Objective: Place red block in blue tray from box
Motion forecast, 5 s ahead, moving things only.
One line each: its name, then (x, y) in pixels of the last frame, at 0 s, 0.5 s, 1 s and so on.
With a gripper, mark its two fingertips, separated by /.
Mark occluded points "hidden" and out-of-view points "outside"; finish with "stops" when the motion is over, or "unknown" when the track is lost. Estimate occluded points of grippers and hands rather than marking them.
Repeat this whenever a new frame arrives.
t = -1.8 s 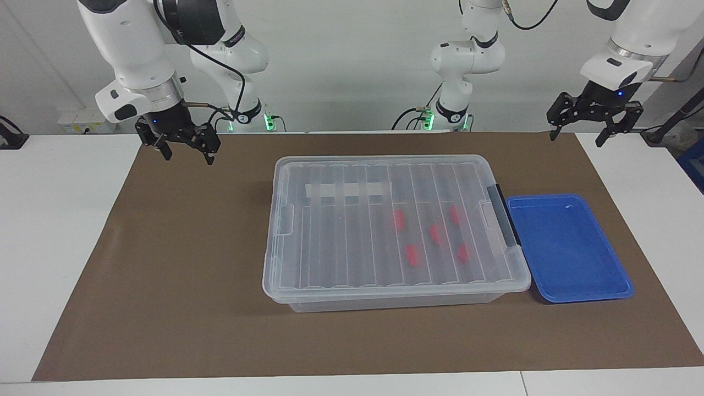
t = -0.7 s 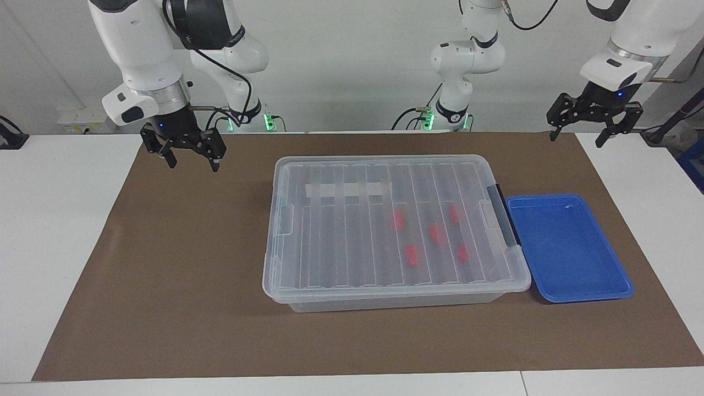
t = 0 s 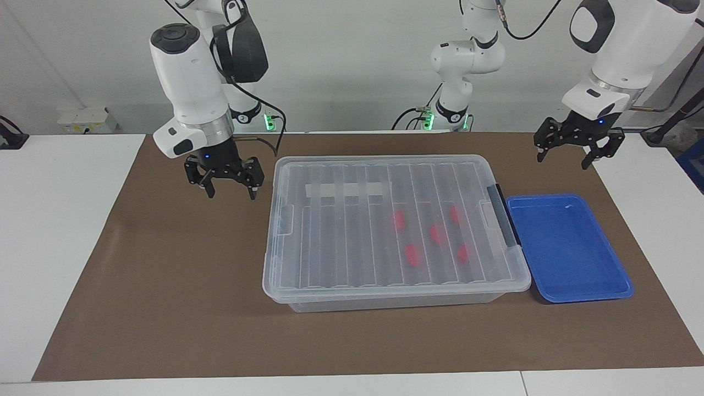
clear plastic box lid: (389, 222) (389, 222) (389, 222) (386, 222) (367, 222) (346, 223) (324, 223) (312, 223) (300, 223) stops
robot's left gripper: (543, 159)/(585, 165) (536, 161)/(577, 168) (534, 159)/(575, 166) (539, 158)/(580, 164) (539, 157)/(581, 164) (515, 162)/(553, 160) (469, 174)/(503, 170) (455, 208)/(486, 202) (438, 222)/(467, 215) (435, 231)/(462, 222) (429, 237)/(455, 228)
robot's right gripper: (214, 195)/(252, 197) (241, 205)/(278, 205) (245, 218)/(282, 218) (241, 217)/(277, 219) (219, 222)/(255, 221) (198, 224)/(235, 220) (176, 226)/(214, 218) (158, 227)/(196, 216) (153, 227)/(191, 216) (148, 223)/(188, 214) (166, 193)/(208, 193)

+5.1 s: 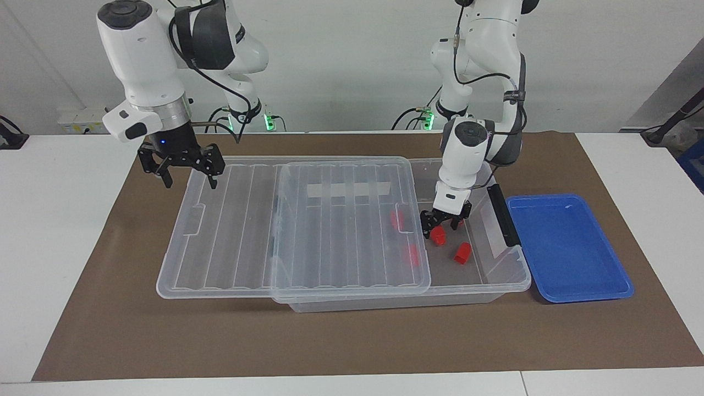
clear plastic box lid: (298, 223) (298, 223) (298, 223) (298, 223) (298, 223) (298, 223) (298, 223) (298, 223) (300, 223) (309, 223) (346, 222)
red block: (438, 234) (438, 234) (444, 231) (455, 218) (498, 204) (553, 200) (576, 210) (574, 225) (567, 236) (561, 240) (558, 244)
robot's left gripper: (428, 237)/(453, 229) (429, 238)/(448, 232) (434, 238)/(443, 235) (440, 230)/(450, 227) (485, 199)/(497, 196) (559, 192)/(572, 191) (569, 213)/(582, 213) (572, 224)/(584, 223) (559, 237)/(570, 236) (557, 241)/(567, 241) (553, 243)/(567, 243)
robot's right gripper: (170, 186)/(212, 187) (178, 173)/(218, 176) (177, 171)/(216, 175) (178, 166)/(217, 170) (176, 169)/(214, 173) (150, 182)/(186, 188) (123, 209)/(157, 214) (147, 221)/(160, 223) (165, 226)/(166, 226) (190, 232)/(190, 232) (224, 229)/(225, 229)

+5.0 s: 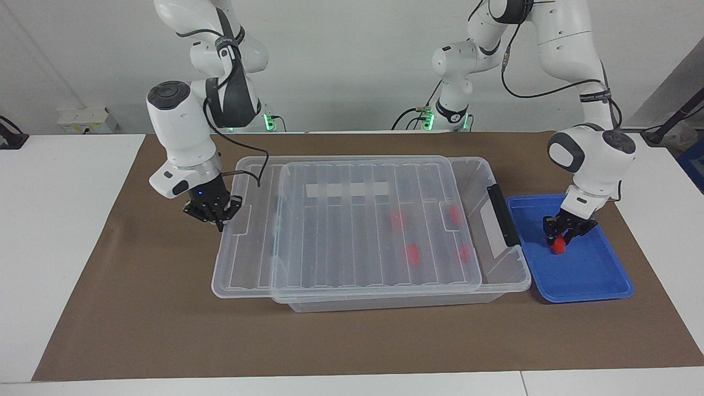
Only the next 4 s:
clear plastic box lid: (345, 222) (375, 222) (387, 222) stops
robot's left gripper: (553, 243)/(567, 243) (551, 238)/(575, 238) (554, 204)/(582, 205) (534, 165)/(571, 167) (502, 154)/(541, 158) (499, 148)/(538, 153) (503, 149)/(542, 153) stops
robot's right gripper: (223, 229)/(224, 229) (254, 224)/(254, 224) (266, 221)/(267, 221) (267, 220)/(268, 220) (244, 208)/(245, 208) (209, 181)/(234, 181) (177, 156)/(216, 158) stops

